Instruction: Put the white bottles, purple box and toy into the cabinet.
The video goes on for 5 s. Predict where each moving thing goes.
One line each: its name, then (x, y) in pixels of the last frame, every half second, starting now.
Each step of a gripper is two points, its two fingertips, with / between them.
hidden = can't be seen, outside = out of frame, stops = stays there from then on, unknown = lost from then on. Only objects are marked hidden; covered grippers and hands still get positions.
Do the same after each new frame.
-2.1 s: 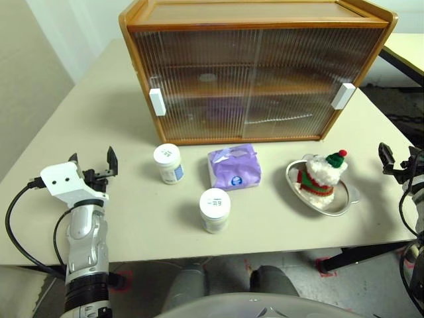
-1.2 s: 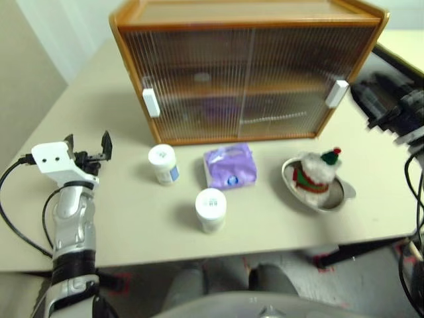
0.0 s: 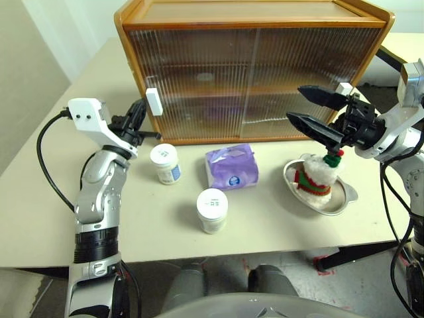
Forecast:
ribbed glass sliding door with white handle: (197, 82) (209, 81) (248, 79) (270, 77) (271, 77) (268, 76) (274, 77) (291, 79) (287, 78) (283, 77) (281, 77)
white bottle with blue label: (166, 164) (167, 164) (162, 166) (156, 166) (153, 168) (151, 170) (154, 168) (166, 163) (162, 164) (159, 165) (158, 166)
white bottle with blue label: (212, 211) (213, 210) (209, 211) (205, 211) (202, 212) (200, 212) (204, 210) (212, 209) (210, 209) stops
purple tissue pack: (231, 168) (232, 167) (227, 167) (222, 166) (219, 166) (217, 166) (221, 166) (231, 166) (229, 166) (226, 166) (225, 166)
left gripper: (142, 99)/(144, 99) (158, 97)/(161, 97) (195, 95)/(197, 95) (215, 93)/(218, 93) (209, 88)/(212, 88) (191, 83)/(197, 84) (160, 104)/(175, 115) (136, 148)/(154, 168) (149, 167)/(164, 187) (153, 161)/(168, 179) (153, 161)/(168, 177)
right gripper: (286, 114)/(297, 88) (294, 101)/(308, 76) (297, 96)/(313, 72) (301, 93)/(318, 70) (305, 95)/(321, 72) (308, 96)/(322, 75) (301, 100)/(310, 79) (292, 99)/(299, 79) (294, 97)/(302, 77) (299, 94)/(307, 74) (301, 93)/(310, 71)

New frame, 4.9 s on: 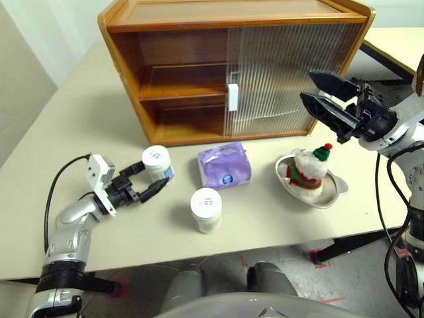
white bottle with blue label: (158, 166) (157, 165) (156, 164) (175, 136) (176, 122) (179, 118) (182, 117) (184, 117) (185, 117) (186, 116) (188, 116)
left gripper: (153, 161)/(170, 178) (154, 161)/(169, 175) (154, 162)/(171, 174) (173, 134)/(189, 145) (172, 123)/(190, 128) (173, 119)/(191, 122) (173, 116)/(194, 118) (165, 120)/(194, 120) (151, 131)/(176, 129) (165, 124)/(168, 123) (170, 115)/(174, 115)

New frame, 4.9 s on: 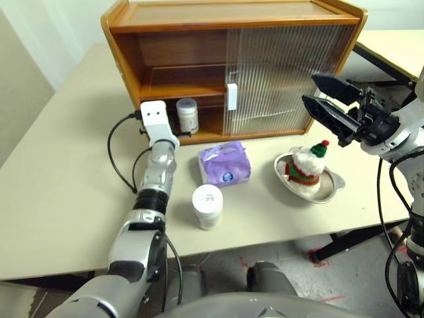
ribbed glass sliding door with white handle: (279, 77) (277, 77) (272, 76) (270, 76) (267, 76) (269, 76) stops
white bottle with blue label: (187, 116) (191, 115) (197, 113) (203, 112) (201, 112) (203, 112) stops
left gripper: (169, 115)/(172, 115) (176, 115)/(179, 115) (183, 113)/(186, 113) (189, 110)/(192, 110) (170, 109)/(174, 108) (168, 137)/(171, 151) (167, 165)/(168, 194) (180, 185)/(176, 220) (194, 192)/(189, 230) (202, 194)/(197, 230) (204, 194)/(200, 226)

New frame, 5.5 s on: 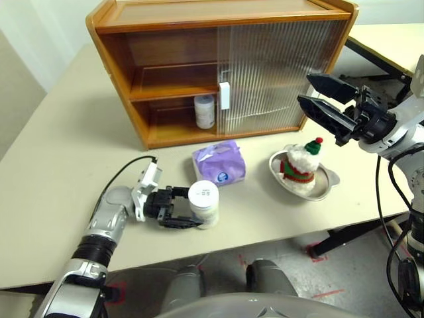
white bottle with blue label: (204, 204) (181, 169) (174, 137) (169, 127) (169, 120) (173, 117) (174, 116) (174, 117) (176, 117) stops
left gripper: (206, 194)/(203, 223) (179, 167)/(185, 186) (170, 138)/(184, 149) (164, 128)/(181, 134) (162, 122)/(180, 124) (167, 119)/(185, 120) (167, 119)/(187, 120) (164, 120)/(189, 122) (164, 120)/(191, 122) (177, 126)/(199, 135) (196, 146)/(209, 166)
right gripper: (297, 97)/(307, 76) (295, 97)/(304, 77) (293, 99)/(301, 78) (292, 101)/(301, 81) (292, 102)/(301, 82) (292, 103)/(301, 83) (291, 103)/(301, 82) (291, 103)/(301, 82) (291, 101)/(300, 80) (289, 101)/(298, 81) (288, 102)/(296, 81)

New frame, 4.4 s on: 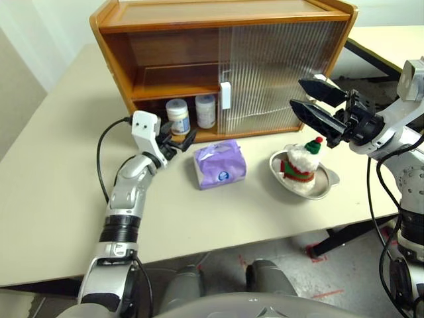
purple tissue pack: (220, 164) (220, 164) (218, 164) (217, 164) (219, 161) (220, 141) (204, 95) (191, 78) (181, 63) stops
left gripper: (173, 121)/(197, 129) (195, 143)/(209, 162) (199, 156)/(212, 181) (200, 166)/(213, 187) (201, 164)/(209, 174) (205, 146)/(208, 148) (185, 99)/(189, 101) (173, 82)/(176, 84) (167, 67)/(171, 68) (174, 62)/(177, 62) (179, 66)/(182, 66)

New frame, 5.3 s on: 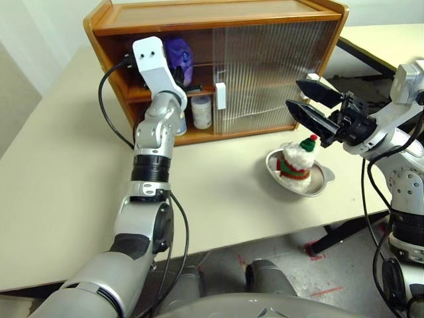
left gripper: (176, 67)/(180, 67) (172, 62)/(176, 62) (168, 56)/(176, 57) (164, 44)/(193, 50) (171, 41)/(195, 39) (165, 69)/(179, 72) (178, 86)/(182, 86) (176, 81)/(180, 81) (185, 76)/(189, 76) (252, 95)/(256, 96) (248, 92)/(252, 93)
right gripper: (286, 101)/(296, 81) (285, 103)/(295, 82) (283, 105)/(293, 84) (282, 106)/(292, 85) (279, 106)/(288, 86) (280, 107)/(289, 86) (280, 107)/(289, 85) (280, 107)/(289, 85) (280, 109)/(290, 87) stops

